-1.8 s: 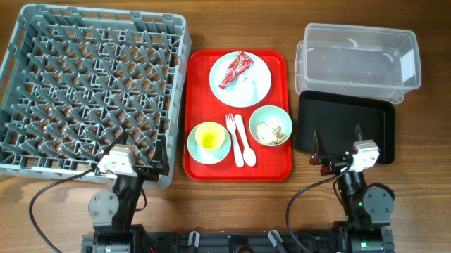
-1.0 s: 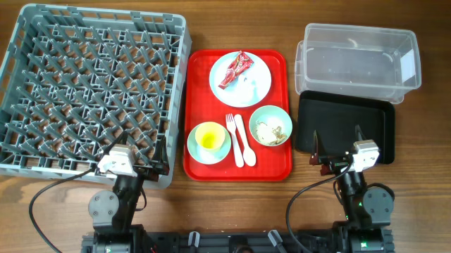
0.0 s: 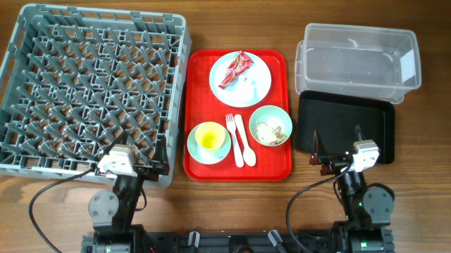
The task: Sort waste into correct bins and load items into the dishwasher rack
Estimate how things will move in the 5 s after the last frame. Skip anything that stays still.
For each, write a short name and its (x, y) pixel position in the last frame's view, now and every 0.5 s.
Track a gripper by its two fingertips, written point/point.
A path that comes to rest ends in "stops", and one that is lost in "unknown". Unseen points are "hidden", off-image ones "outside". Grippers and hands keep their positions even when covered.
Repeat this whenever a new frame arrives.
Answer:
crumpled white napkin: (245, 89) (245, 89) (245, 89) (245, 89) (245, 89) (245, 89) (245, 89) (245, 89) hidden (327, 65) (323, 66)
robot's left gripper: (127, 132)/(163, 136) (128, 136)/(161, 137) (116, 141)/(151, 133) (116, 136)/(151, 127) stops
robot's right gripper: (316, 131)/(354, 126) (311, 133)/(346, 128) (307, 115)/(342, 107) (300, 79)/(333, 75) (260, 90)/(294, 74) (231, 65)/(264, 49) (226, 78)/(257, 72) (235, 92)/(252, 90) (256, 85)/(258, 85) (321, 37)/(343, 46) (285, 30)/(314, 40)

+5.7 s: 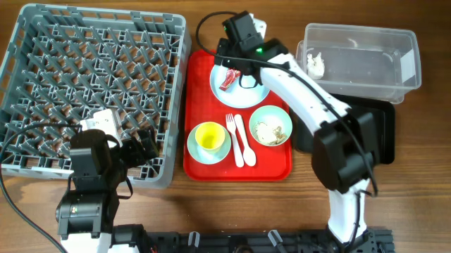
red wrapper: (236, 71) (236, 71) (237, 72) (239, 78) (285, 59) (328, 57) (350, 71) stops
robot's right gripper: (223, 53)/(254, 62) (224, 69)/(251, 77) (235, 80)/(248, 83) (242, 84)/(242, 84) (259, 69)/(260, 69) (344, 48)/(348, 52) (343, 55)/(345, 57) (332, 83)/(339, 86) (259, 115)/(280, 112) (238, 135)/(256, 131) (243, 135)/(250, 134)

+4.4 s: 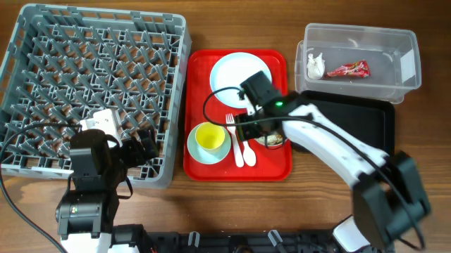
green bowl: (271, 126) (271, 126) (271, 126) (271, 126) (278, 122) (297, 105) (311, 113) (324, 113) (335, 109) (347, 103) (354, 96)
rice and food scraps: (270, 133) (270, 133) (270, 133) (270, 133) (277, 130) (298, 114) (317, 123) (327, 128) (332, 129) (335, 130) (337, 129)
robot's right gripper: (238, 132)/(257, 128) (242, 135)/(250, 134) (246, 134)/(254, 133) (251, 130)/(251, 129) (253, 125)/(254, 125) (286, 92)/(287, 92) (310, 102)/(311, 103) (324, 99)/(324, 99) (341, 91)/(341, 91) (362, 87)/(362, 88) (367, 80)/(367, 81)

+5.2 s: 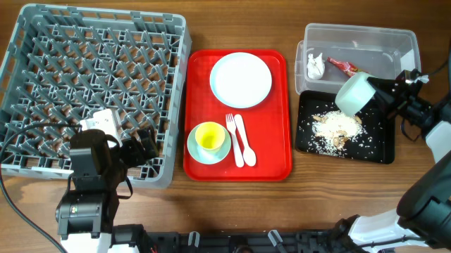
green bowl: (355, 93) (337, 91) (315, 87) (292, 78) (279, 68) (249, 71) (246, 92) stops
robot's right gripper: (368, 80)/(367, 81) (353, 79)/(353, 79) (317, 75)/(317, 75) (278, 92)/(278, 92) (253, 79)/(253, 79) (232, 89)/(233, 89) (237, 108)/(239, 106) (233, 93)/(246, 85) (223, 138)/(235, 135) (223, 139)/(229, 138) (227, 139)/(227, 139)

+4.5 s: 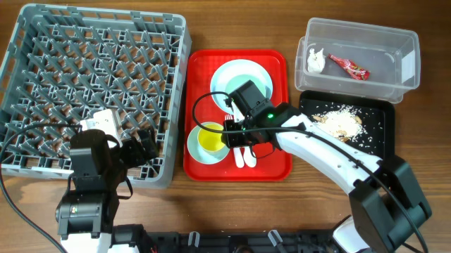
yellow cup: (212, 138) (216, 132) (218, 126) (213, 120) (208, 114) (204, 112) (203, 110) (205, 110) (208, 110) (209, 110) (199, 106)
robot's left gripper: (117, 138)/(151, 129) (117, 138)/(151, 129) (124, 133)/(157, 124) (169, 111)/(187, 106) (193, 111)/(196, 111) (206, 121)/(205, 126) (205, 112)/(207, 116) (205, 112)/(207, 115) (205, 112)/(207, 114) (206, 112)/(208, 114) (188, 104)/(195, 104)
robot's right gripper: (223, 139)/(229, 139) (227, 139)/(227, 139) (244, 112)/(244, 112) (231, 113)/(231, 113) (224, 110)/(224, 110) (219, 106)/(219, 106) (219, 109)/(219, 109) (220, 111)/(220, 111) (221, 111)/(221, 111) (221, 111)/(222, 111) (222, 112)/(226, 112)

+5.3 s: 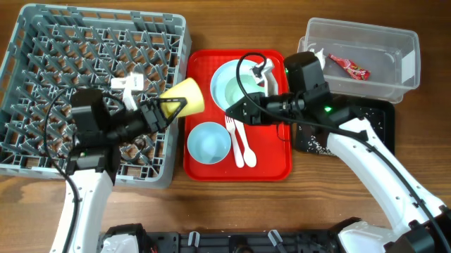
yellow cup: (183, 98) (141, 117) (125, 128) (112, 136) (106, 133) (102, 131) (106, 135) (111, 138) hidden hidden hidden
robot's left gripper: (175, 104)/(183, 102) (129, 125)/(146, 117) (100, 137)/(120, 127) (96, 142)/(114, 131) (97, 141)/(114, 130) (84, 137)/(102, 125) (93, 145)/(111, 133) (88, 149)/(119, 127) (130, 151)/(140, 145) (145, 163)/(145, 163) (151, 163)/(151, 163)
robot's right gripper: (228, 112)/(234, 113) (265, 115)/(274, 116) (274, 123)/(285, 124) stops

